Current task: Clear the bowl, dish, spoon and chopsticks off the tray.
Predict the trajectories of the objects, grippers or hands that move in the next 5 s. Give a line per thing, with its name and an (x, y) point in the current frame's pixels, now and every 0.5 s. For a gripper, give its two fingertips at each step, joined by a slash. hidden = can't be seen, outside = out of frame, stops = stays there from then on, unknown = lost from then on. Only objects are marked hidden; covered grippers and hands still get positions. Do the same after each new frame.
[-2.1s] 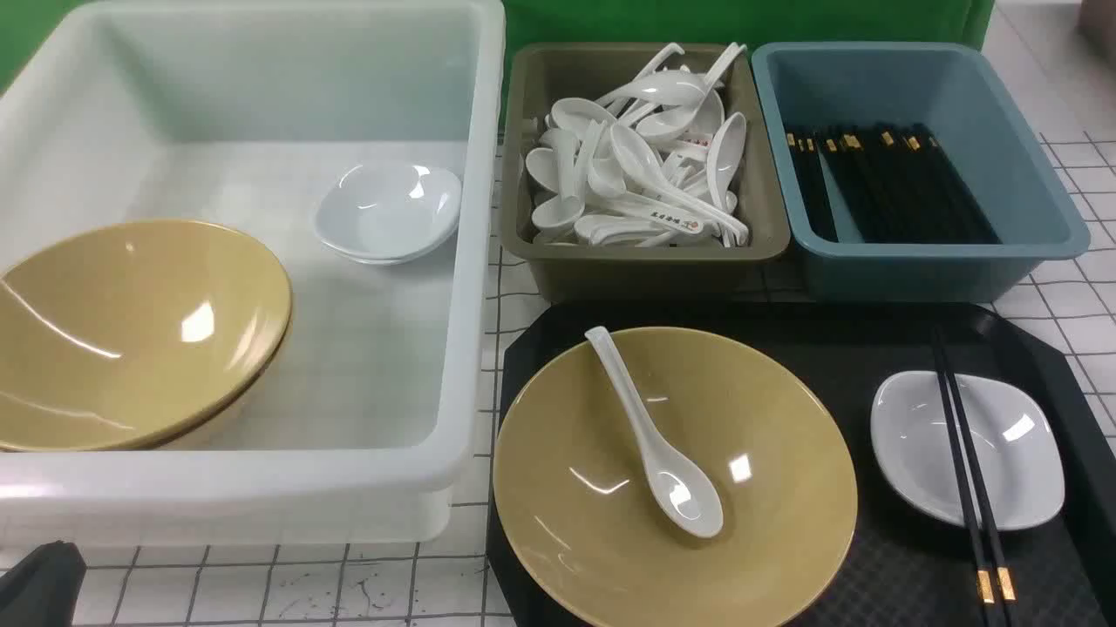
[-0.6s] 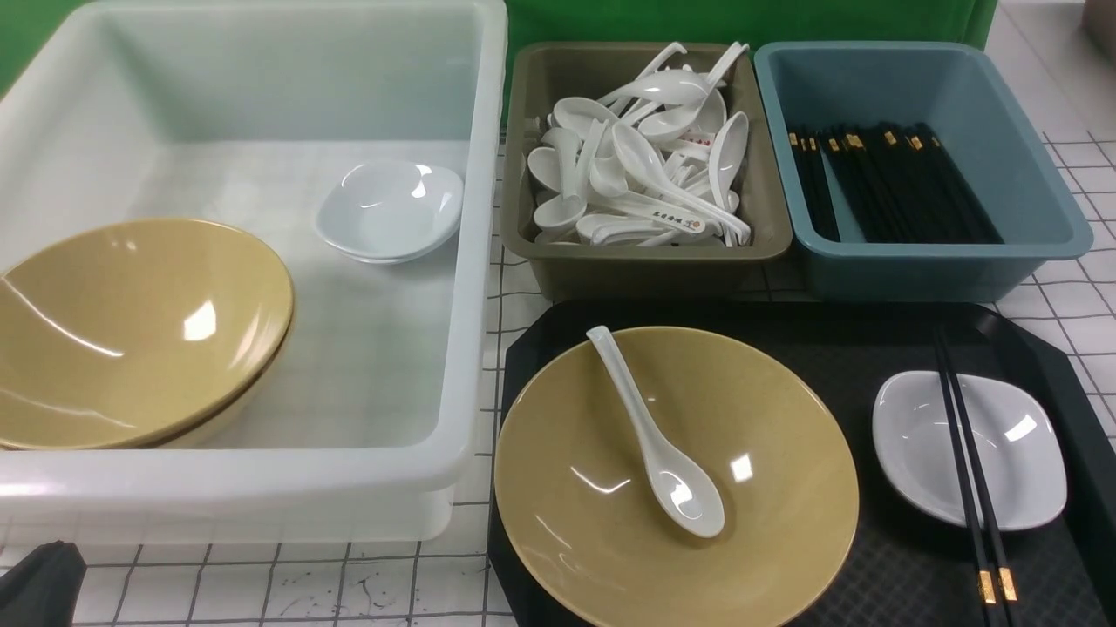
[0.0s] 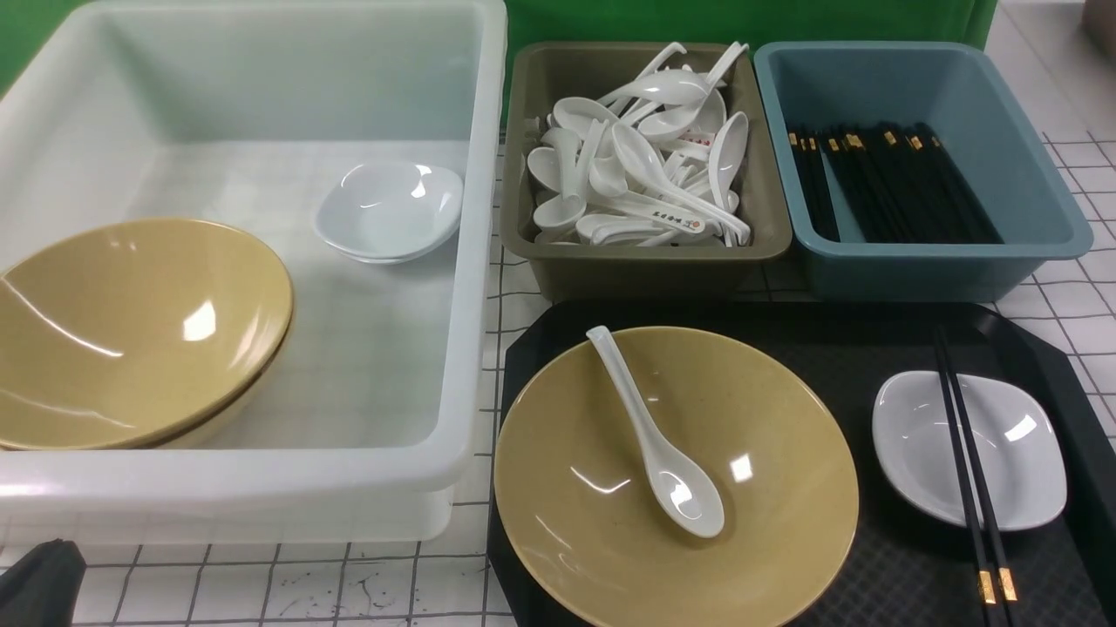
black chopsticks pair: (970, 474) (970, 474) (970, 474) (970, 474) (970, 474) (970, 474) (976, 471) (989, 381) (965, 139) (915, 89) (882, 173)
robot's left gripper: (64, 563)/(65, 563) (102, 539)/(103, 538) (143, 518)/(143, 517) (103, 397)/(104, 397) (237, 358)/(238, 358) (548, 405)/(549, 406) (567, 435)/(568, 436) (597, 390)/(597, 391) (748, 93)/(749, 93) (732, 27)/(733, 28) (568, 63)/(569, 64)
robot's right gripper: outside outside outside outside (1109, 433)/(1114, 431) (969, 469)/(1049, 452) (931, 481)/(984, 474) (981, 427)/(1004, 423) (932, 81)/(955, 80) (893, 100)/(913, 101) (867, 162)/(916, 151)

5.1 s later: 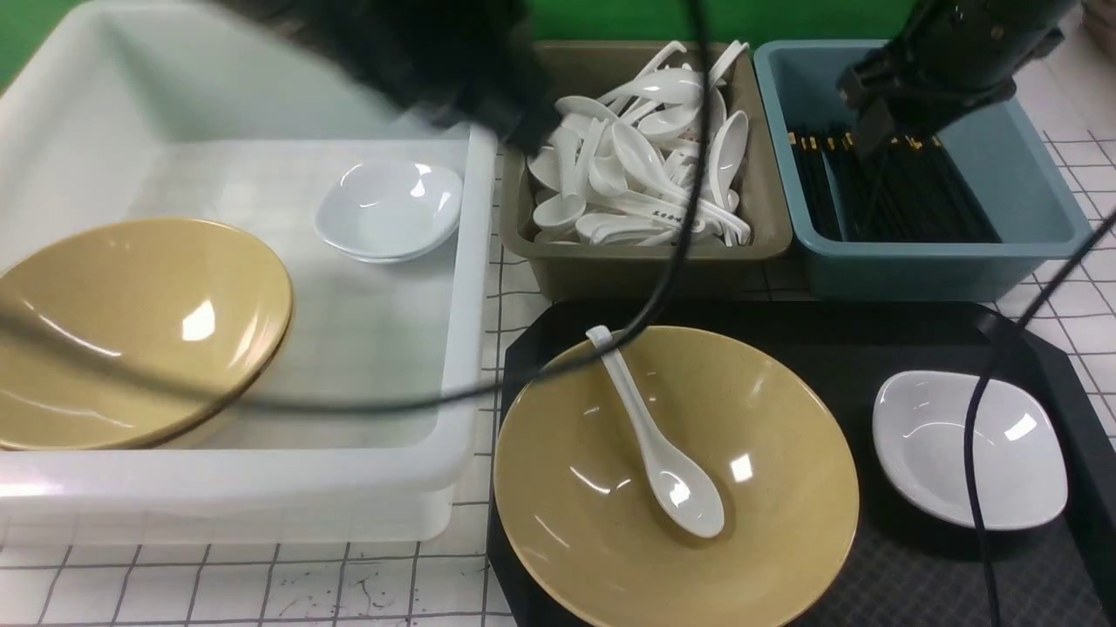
white soup spoon: (661, 448) (661, 448) (661, 448) (655, 450) (610, 292) (608, 196) (641, 169) (657, 157) stops
large tan bowl: (675, 479) (675, 479) (675, 479) (675, 479) (675, 479) (675, 479) (675, 479) (675, 479) (675, 479) (675, 479) (690, 390)
robot's left gripper: (521, 95)/(522, 96) (335, 352)/(335, 353) (339, 386)/(340, 387) (338, 385)/(339, 386) (363, 357)/(364, 358) (524, 197)/(525, 197) (517, 271)/(518, 272) (570, 210)/(577, 215) (581, 286)/(628, 340) (598, 347)/(633, 393) (630, 306)/(633, 308)
robot's right gripper: (855, 147)/(905, 133) (748, 368)/(796, 328) (598, 417)/(659, 376) (588, 447)/(639, 410) (590, 391)/(609, 376) outside (635, 83)/(686, 69) (786, 14)/(808, 0) (971, 197)/(976, 194) (991, 296)/(996, 293) (931, 193)/(936, 188)

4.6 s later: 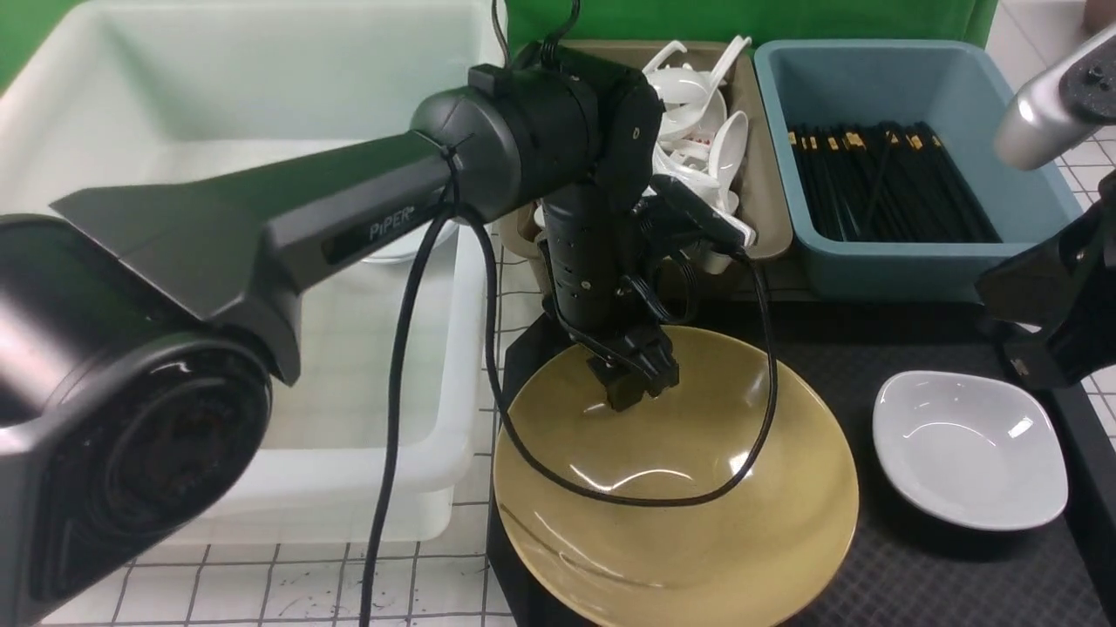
large tan bowl: (675, 479) (694, 367) (206, 143) (138, 251) (109, 317) (126, 319) stops
small white dish: (970, 449) (970, 449) (970, 449) (970, 449) (970, 449) (970, 449) (970, 449) (972, 452) (935, 397) (728, 89) (436, 82)
robot's left gripper: (599, 362)/(625, 395) (605, 246)/(607, 247) (47, 75)/(51, 75) outside outside (237, 152)/(312, 150) (715, 316)/(783, 348) (879, 378)/(942, 410) (911, 410)/(919, 413) (708, 19)/(710, 20) (178, 2)/(181, 3)
robot's right gripper: (990, 297)/(995, 293) (871, 153)/(876, 147) (563, 80)/(568, 72) (595, 109)/(600, 99) (622, 110)/(627, 101) (805, 221)/(810, 213) outside outside outside (986, 189)/(992, 183) (531, 179)/(536, 169)

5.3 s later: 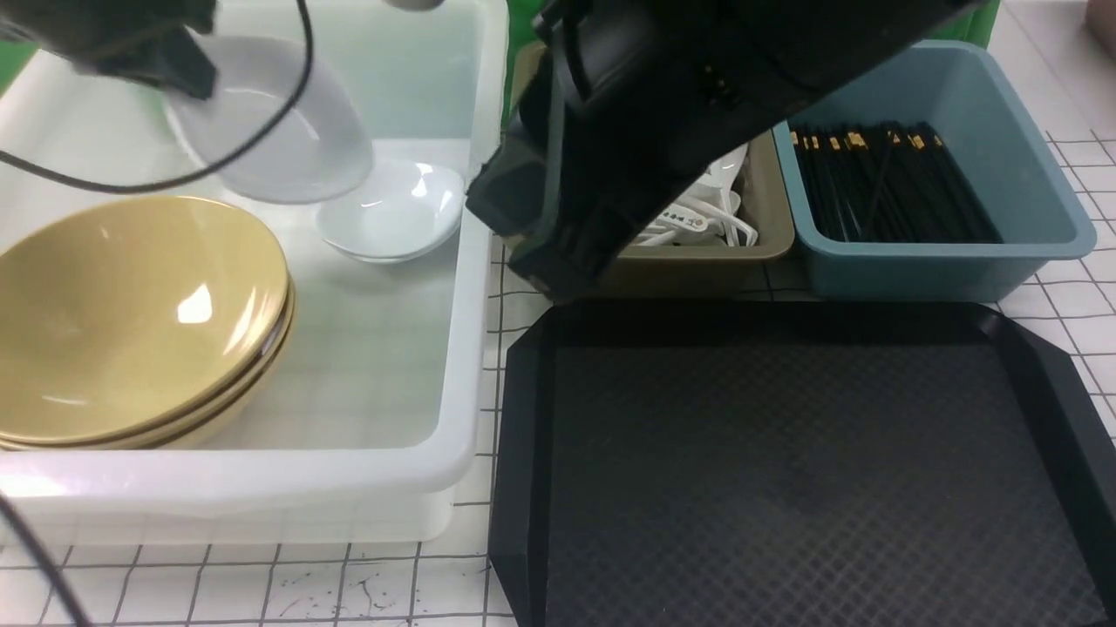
small white dish: (269, 118) (363, 163) (369, 188) (391, 203) stops
robot's left gripper: (197, 79)/(199, 79) (318, 140)/(320, 140) (318, 165)/(354, 168) outside (107, 86)/(108, 86) (39, 353)/(40, 353) (22, 492)/(24, 492) (27, 506)/(28, 506) stops
robot's right gripper: (484, 207)/(489, 198) (563, 206)/(568, 196) (558, 183)/(564, 172) (670, 200)/(677, 188) (894, 376)/(904, 360) (1043, 402)/(1055, 384) (1053, 371)/(1065, 351) (1046, 378)/(1059, 357) outside outside outside

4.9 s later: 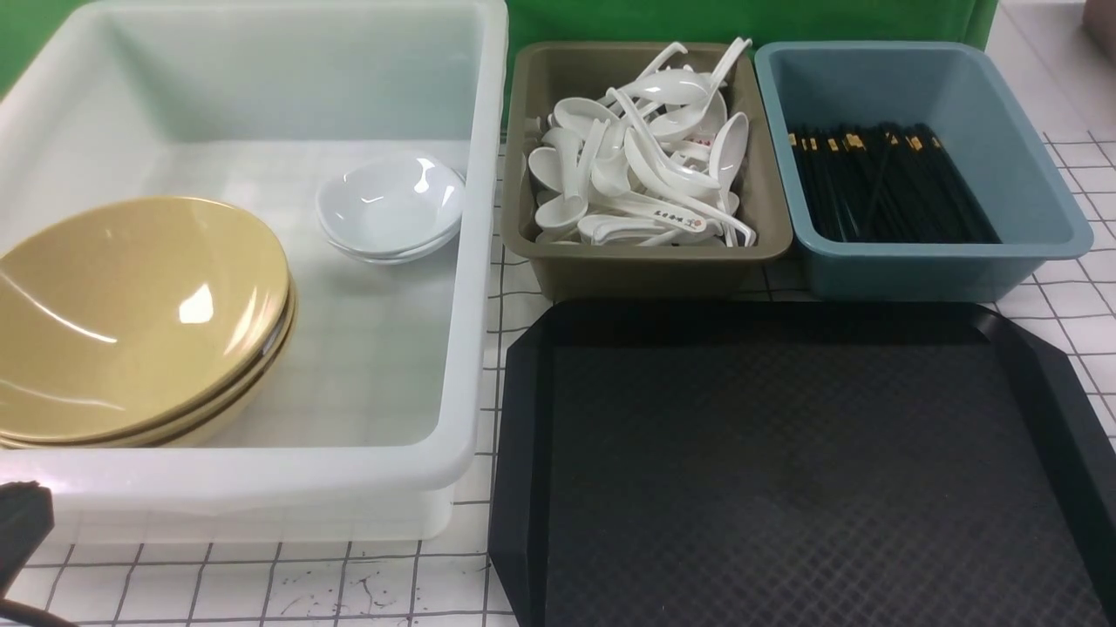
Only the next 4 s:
robot's left gripper: (28, 507)/(30, 507) (28, 507)/(30, 507) (51, 519)/(52, 519) (1, 502)/(2, 502) (54, 564)/(54, 564) stops

